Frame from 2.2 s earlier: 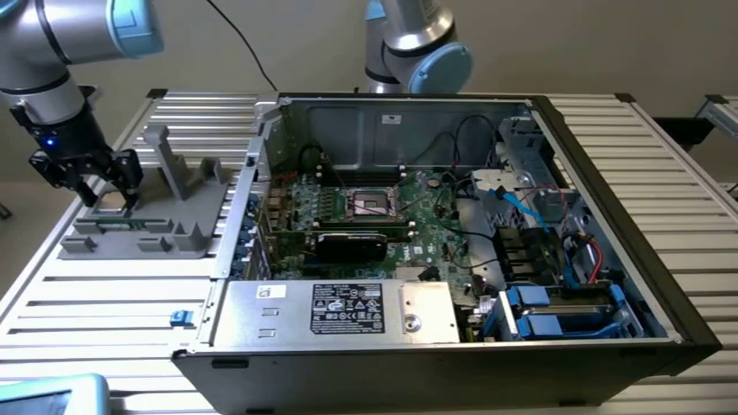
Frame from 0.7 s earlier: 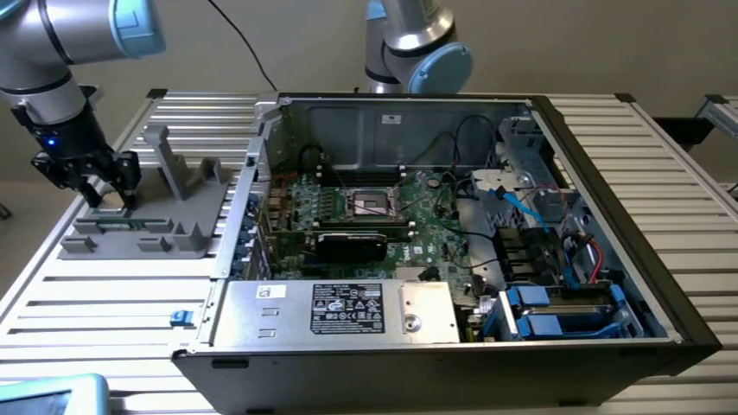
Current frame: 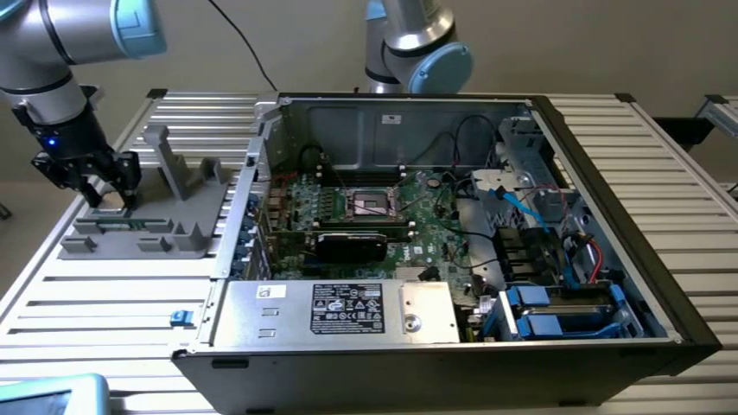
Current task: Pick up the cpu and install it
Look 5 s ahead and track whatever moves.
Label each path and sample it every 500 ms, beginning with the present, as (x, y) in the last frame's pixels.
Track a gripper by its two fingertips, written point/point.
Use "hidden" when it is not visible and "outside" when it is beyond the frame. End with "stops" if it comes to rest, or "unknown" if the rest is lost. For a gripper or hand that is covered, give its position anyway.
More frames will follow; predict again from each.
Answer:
square silver CPU: (112, 203) (112, 203) (112, 203) (112, 203) (111, 202) (110, 200) (107, 194) (101, 184) (95, 174) (90, 162) (87, 150)
gripper: (130, 203)/(97, 203) (129, 203)/(96, 203) (130, 204)/(97, 204) (130, 204)/(97, 204) (130, 204)/(97, 204) (128, 204)/(99, 204) (123, 196)/(93, 195) (118, 186)/(87, 185) (114, 175)/(82, 174) (111, 164)/(78, 163) (108, 152)/(74, 151)

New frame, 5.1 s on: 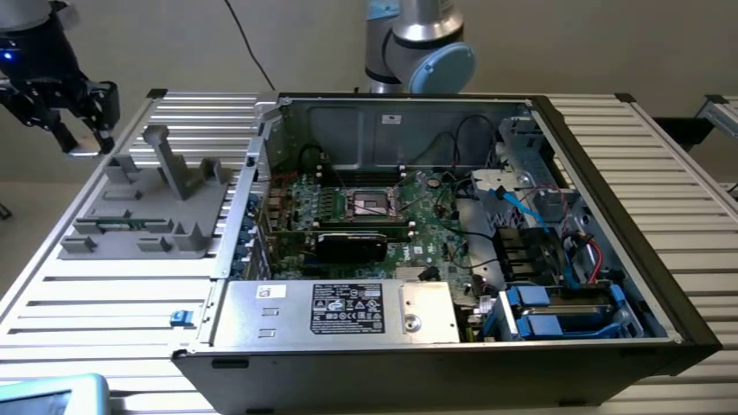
square silver CPU: (86, 148) (86, 134) (88, 120) (95, 106) (104, 93) (118, 87) (134, 83) (153, 81) (171, 81) (189, 81) (209, 81)
gripper: (107, 149)/(73, 149) (105, 137)/(71, 136) (110, 123)/(74, 122) (118, 110)/(82, 108) (129, 97)/(91, 95) (142, 90)/(104, 88) (159, 87)/(120, 85) (177, 86)/(139, 84) (195, 86)/(157, 84) (213, 86)/(176, 84) (231, 86)/(194, 84)

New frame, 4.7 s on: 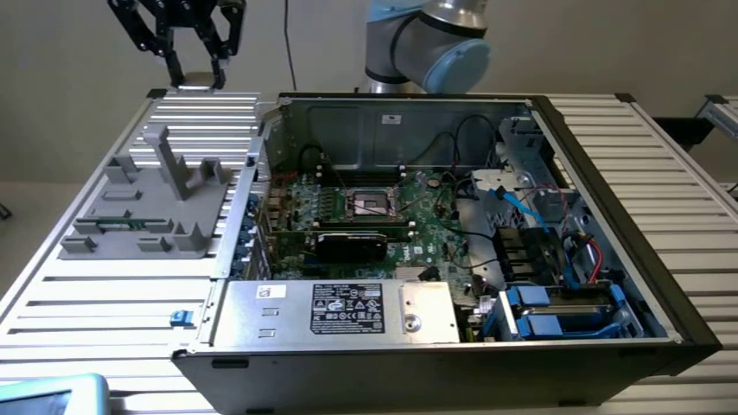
square silver CPU: (197, 81) (216, 80) (234, 80) (251, 80) (269, 80) (286, 80) (303, 81) (318, 82) (329, 85) (338, 91) (347, 97)
gripper: (220, 86)/(183, 84) (238, 85)/(201, 84) (256, 85)/(219, 84) (274, 85)/(237, 84) (292, 85)/(256, 84) (309, 86)/(273, 84) (326, 86)/(290, 84) (338, 87)/(302, 86) (348, 90)/(313, 89) (356, 95)/(322, 94) (365, 102)/(330, 101)

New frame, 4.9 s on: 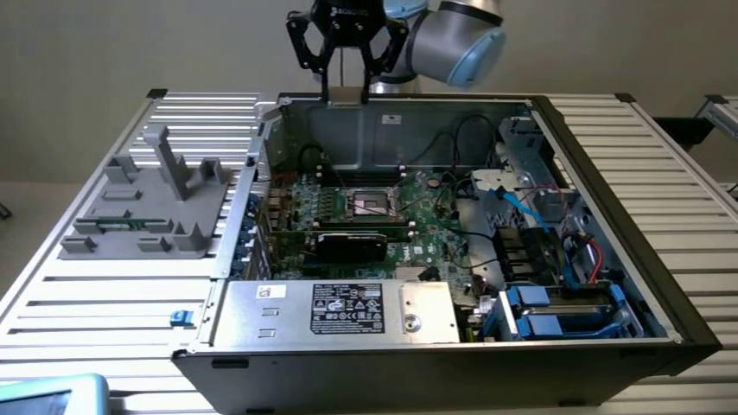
square silver CPU: (345, 96) (355, 101) (364, 107) (370, 113) (374, 117) stops
gripper: (363, 101)/(328, 99) (373, 107)/(339, 105) (382, 113)/(349, 111) (388, 118)/(356, 117) (390, 124)/(358, 122) stops

